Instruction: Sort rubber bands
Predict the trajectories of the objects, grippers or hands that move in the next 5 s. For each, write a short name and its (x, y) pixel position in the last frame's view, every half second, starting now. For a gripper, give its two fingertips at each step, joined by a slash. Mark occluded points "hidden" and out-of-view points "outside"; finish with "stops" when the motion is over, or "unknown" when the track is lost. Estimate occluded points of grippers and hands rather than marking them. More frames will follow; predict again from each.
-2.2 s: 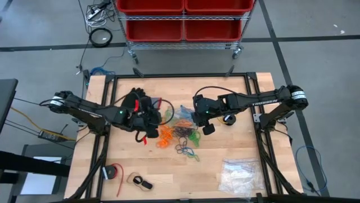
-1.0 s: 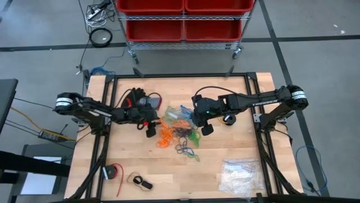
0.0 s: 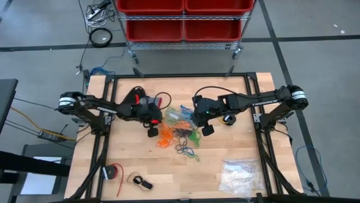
orange rubber band: (164, 125) (162, 119) (170, 110) (179, 111) (179, 116) (178, 121) (178, 122) (178, 122) (178, 122) (180, 120) (181, 119)
robot's left gripper: (161, 122)/(161, 122) (160, 113)/(160, 113) (168, 103)/(168, 103) (179, 106)/(179, 106) (176, 108)/(176, 108) (177, 117)/(177, 117) (178, 119)/(178, 119) (176, 111)/(176, 119) (160, 104)/(161, 114) (157, 118)/(158, 127) (158, 121)/(159, 128)

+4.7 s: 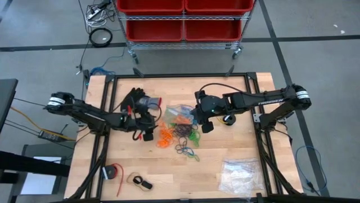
clear plastic zip bag: (178, 115) (179, 115) (179, 116) (179, 116) (178, 119) (178, 120) (177, 120) (177, 119) (181, 116) (188, 117) (190, 120)
orange rubber band: (181, 119) (181, 120) (181, 120) (182, 121) (181, 124) (181, 125) (181, 125) (181, 124) (184, 120) (192, 122) (194, 127)
orange rubber band: (165, 129) (164, 127) (164, 125) (171, 113) (179, 114) (181, 117) (181, 119) (182, 120) (186, 119) (194, 121) (196, 127)
robot's left gripper: (157, 117)/(158, 126) (159, 121)/(160, 125) (160, 122)/(160, 122) (169, 115)/(169, 115) (179, 116)/(179, 116) (177, 116)/(177, 116) (176, 117)/(176, 117) (175, 113)/(175, 118) (163, 104)/(164, 113) (160, 125)/(159, 133) (160, 129)/(160, 134)
robot's right gripper: (190, 113)/(190, 113) (190, 113)/(190, 113) (190, 114)/(190, 114) (191, 116)/(191, 116) (188, 120)/(188, 120) (188, 120)/(188, 120) (188, 120)/(188, 120) (188, 120)/(188, 120) (192, 115)/(192, 115) (202, 115)/(202, 115) (201, 118)/(201, 118)

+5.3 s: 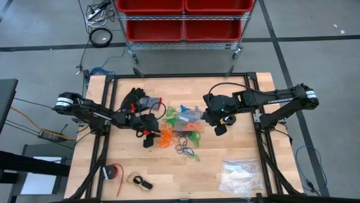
orange rubber band: (165, 133) (165, 133) (165, 132) (165, 132) (164, 131) (164, 132) (166, 132) (180, 119) (189, 111) (190, 110) (191, 109)
robot's left gripper: (161, 133)/(161, 137) (162, 134)/(162, 134) (163, 130)/(163, 130) (161, 125)/(161, 125) (153, 132)/(152, 139) (153, 136)/(153, 137) (166, 137)/(166, 137) (178, 120)/(178, 120) (190, 116)/(190, 116) (189, 111)/(189, 111) (187, 112)/(187, 112)

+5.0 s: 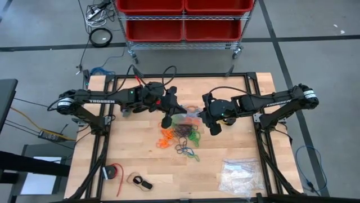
robot's left gripper: (186, 112)/(186, 112) (184, 109)/(184, 109) (185, 109)/(185, 114) (178, 102)/(178, 108) (157, 102)/(158, 108) (156, 119)/(156, 125) (156, 123)/(157, 128) (162, 124)/(162, 128) (162, 128)/(162, 128) (164, 125)/(164, 125) (164, 126)/(164, 126)

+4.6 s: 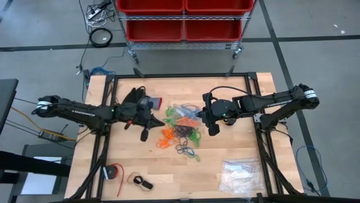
clear plastic zip bag: (186, 115) (186, 115) (187, 116) (187, 118) (188, 121) (188, 125) (188, 125) (187, 124) (186, 121) stops
orange rubber band: (186, 121) (186, 121) (187, 123) (187, 124) (189, 127) (193, 129) (193, 128) (193, 126) (190, 125) (188, 124) (187, 125)
orange rubber band: (188, 121) (188, 121) (189, 123) (189, 124) (192, 127) (195, 129) (195, 128) (195, 126) (192, 125) (190, 124) (189, 125)
orange rubber band: (190, 113) (190, 113) (190, 115) (190, 117) (190, 121) (191, 125) (192, 125) (191, 124) (189, 123) (187, 123) (186, 123)
robot's left gripper: (164, 125)/(164, 125) (166, 124)/(166, 124) (179, 106)/(179, 106) (186, 109)/(186, 109) (182, 112)/(182, 112) (181, 118)/(181, 119) (183, 115)/(181, 122) (183, 117)/(181, 124) (184, 122)/(182, 130) (177, 127)/(175, 134) (166, 136)/(165, 143)

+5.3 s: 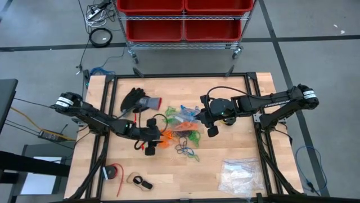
robot's left gripper: (163, 136)/(163, 142) (165, 135)/(165, 138) (168, 134)/(168, 134) (169, 124)/(169, 124) (180, 120)/(180, 120) (182, 115)/(182, 115) (181, 112)/(181, 112) (173, 106)/(174, 115) (163, 119)/(164, 127) (161, 126)/(161, 131) (166, 129)/(166, 132)

